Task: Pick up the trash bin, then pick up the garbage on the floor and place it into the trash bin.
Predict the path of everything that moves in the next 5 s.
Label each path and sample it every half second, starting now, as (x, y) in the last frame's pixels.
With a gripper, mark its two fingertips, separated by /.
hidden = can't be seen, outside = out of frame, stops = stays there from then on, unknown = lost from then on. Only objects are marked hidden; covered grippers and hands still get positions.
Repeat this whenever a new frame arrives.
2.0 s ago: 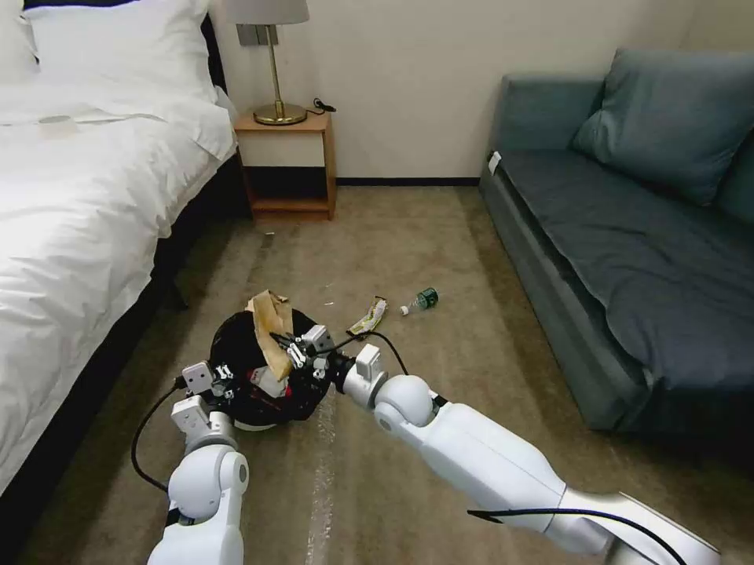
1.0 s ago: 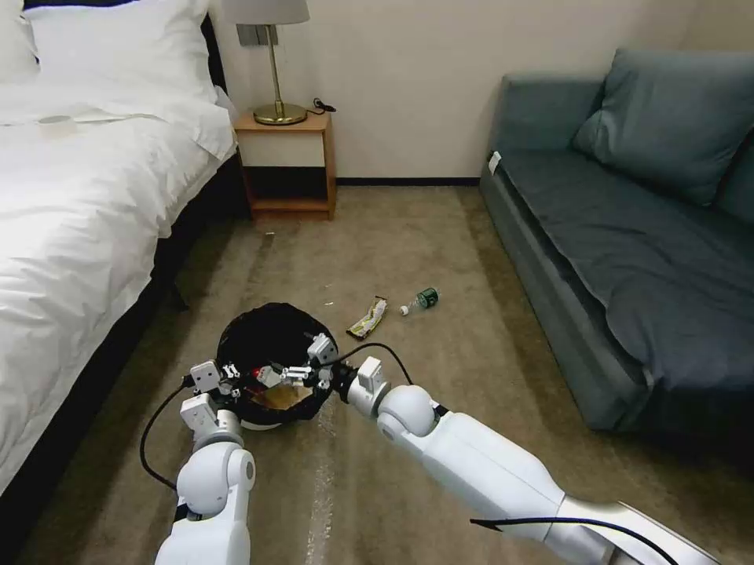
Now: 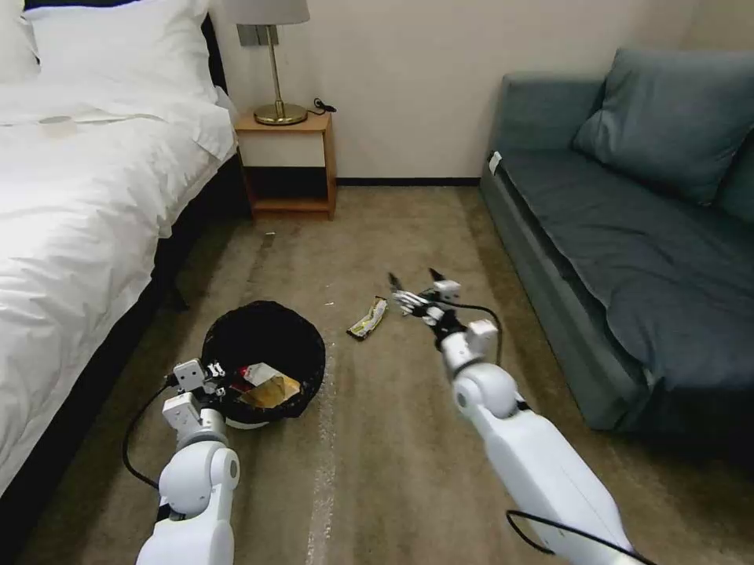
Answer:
plastic bottle with green label: (422, 301) (422, 301) (422, 301) (422, 301) (422, 301) (424, 312) (426, 322) (428, 334) (431, 351) (435, 369) (439, 390)
yellow snack wrapper: (368, 319) (368, 319) (368, 319) (368, 319) (368, 319) (368, 331) (368, 343) (369, 356) (369, 375) (370, 394) (370, 418)
robot's left gripper: (207, 356)/(209, 355) (209, 352)/(211, 352) (213, 354)/(215, 353) (216, 350)/(218, 349) stops
robot's right gripper: (443, 277)/(403, 280) (498, 301)/(455, 300) (501, 333)/(458, 334) stops

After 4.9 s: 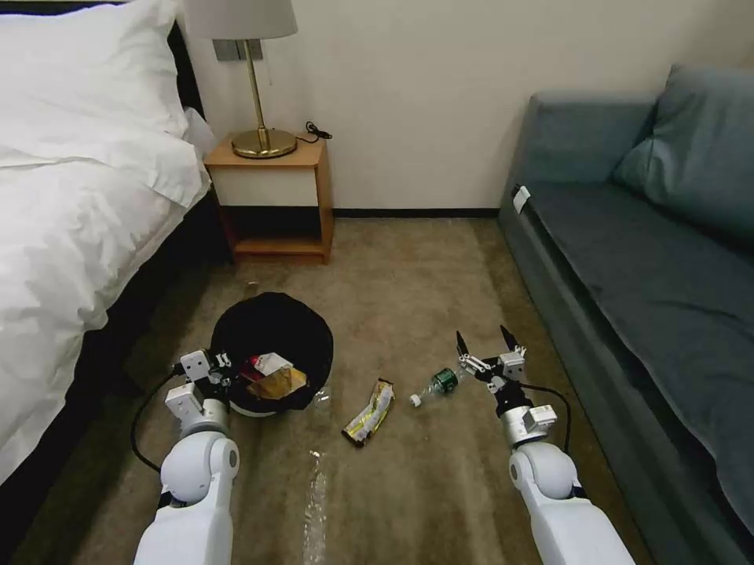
plastic bottle with green label: (438, 386) (441, 406) stops
yellow snack wrapper: (370, 413) (369, 436) stops
robot's right gripper: (501, 328)/(459, 335) (500, 326)/(457, 334) (492, 317)/(449, 327) (481, 314)/(441, 313) (461, 371)/(425, 357) (454, 415)/(417, 399) (457, 406)/(422, 389) (462, 410)/(429, 391) (460, 410)/(428, 392) (458, 411)/(432, 396) (450, 410)/(440, 404)

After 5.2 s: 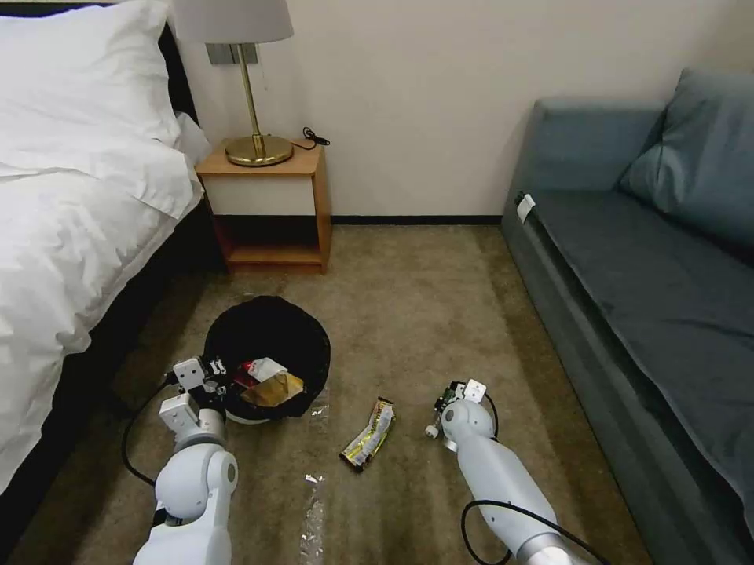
white trash bin with black liner: (267, 358) (271, 359) (275, 360) (278, 360) (281, 360) (284, 360) (284, 359) (282, 357) (277, 355) stops
brown paper bag: (273, 390) (277, 390) (281, 390) (284, 390) (287, 390) (290, 390) (290, 388) (288, 387) (283, 386) stops
plastic bottle with green label: (447, 410) (453, 369) (414, 319) (346, 280) (320, 293) (296, 306) (302, 333) (312, 359) stops
red and white package: (260, 372) (264, 373) (268, 374) (271, 373) (274, 373) (277, 373) (277, 372) (274, 372) (269, 370) stops
robot's left gripper: (211, 352)/(213, 351) (215, 355)/(218, 354) (221, 354)/(224, 353) (223, 353)/(225, 352) (225, 352)/(227, 351) (229, 352)/(232, 351) (230, 351)/(232, 351) (229, 350)/(231, 349) (222, 349)/(225, 348) stops
robot's right gripper: (451, 409)/(444, 405) (467, 378)/(460, 375) (423, 306)/(415, 305) (353, 279)/(344, 280) (305, 297)/(296, 299) (305, 304)/(284, 309) (316, 305)/(271, 316) (329, 281)/(283, 290) (383, 260)/(339, 263) (410, 322)/(372, 317) (408, 381)/(372, 372)

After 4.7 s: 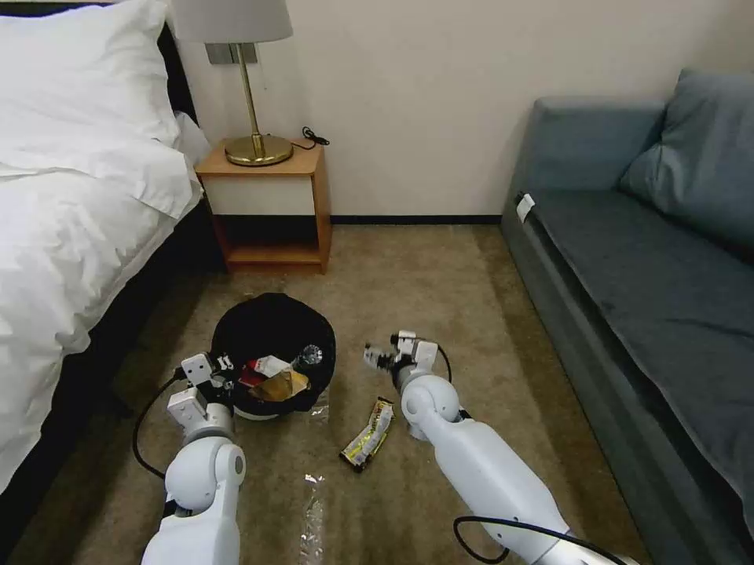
yellow snack wrapper: (369, 436) (369, 436) (369, 436) (369, 436) (369, 435) (369, 433) (369, 432) (369, 432) (368, 431) (368, 431) (398, 382)
robot's right gripper: (403, 359)/(366, 352) (404, 397)/(368, 388) (395, 425)/(358, 417) (390, 429)/(354, 420) (386, 429)/(351, 421) (408, 426)/(373, 417) (402, 427)/(367, 418) (396, 427)/(365, 419) (387, 421)/(374, 418) (380, 418)/(379, 418) (404, 375)/(404, 375)

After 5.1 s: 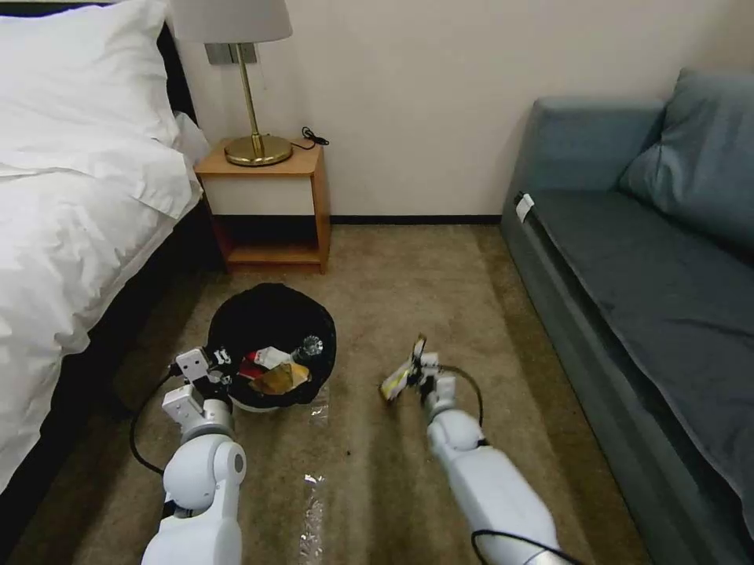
white trash bin with black liner: (272, 346) (279, 348) (285, 351) (287, 349) (290, 348) (293, 348) (292, 348) (291, 347) (289, 346) (286, 346) (280, 345)
brown paper bag: (280, 378) (286, 378) (291, 380) (293, 378) (295, 377) (298, 377) (298, 377) (299, 376) (299, 375) (299, 371) (298, 366)
plastic bottle with green label: (306, 350) (312, 351) (317, 353) (319, 351) (323, 350) (326, 350) (326, 350) (325, 348) (324, 347) (320, 343) (313, 338)
yellow snack wrapper: (405, 370) (384, 311) (360, 267) (321, 298) (301, 315) (298, 316) (298, 315) (297, 315) (296, 315) (290, 315) (282, 314)
red and white package: (265, 363) (271, 364) (277, 366) (279, 364) (281, 363) stops
robot's left gripper: (216, 341)/(219, 340) (224, 343)/(226, 342) (232, 344)/(234, 343) (230, 341)/(233, 340) (237, 341)/(239, 340) (238, 340)/(240, 339) (235, 344)/(237, 343) (232, 343)/(234, 342) (229, 340)/(231, 339) (232, 348)/(234, 347) (233, 349)/(234, 348)
robot's right gripper: (417, 349)/(416, 349) (409, 274)/(409, 274) (369, 251)/(369, 251) (321, 281)/(321, 281) (320, 303)/(309, 308) (331, 295)/(293, 312) (366, 254)/(319, 269) (449, 270)/(404, 273) (467, 297)/(425, 296) (467, 299)/(424, 300) (466, 302)/(423, 303)

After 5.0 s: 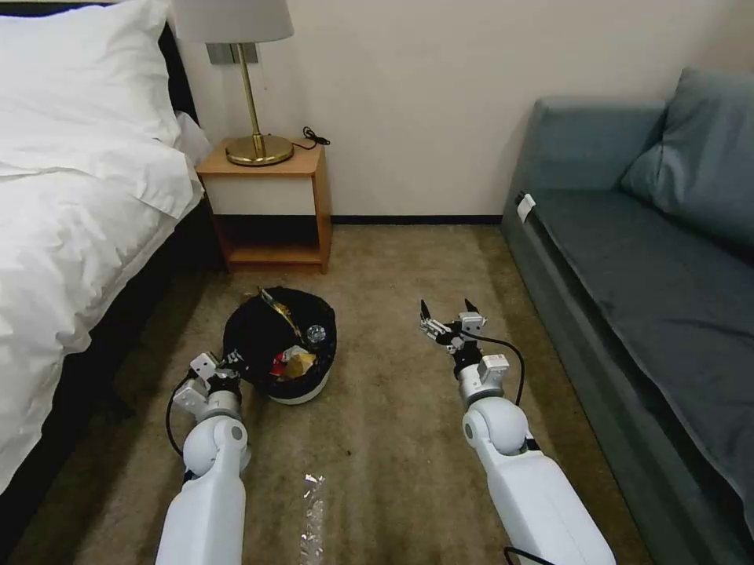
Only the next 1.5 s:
brown paper bag: (298, 366) (296, 364) (296, 349) (295, 342)
plastic bottle with green label: (313, 338) (301, 340) (298, 328) (295, 318)
robot's left gripper: (233, 349)/(234, 348) (231, 354)/(234, 352) (221, 359)/(240, 343) (208, 355)/(241, 330)

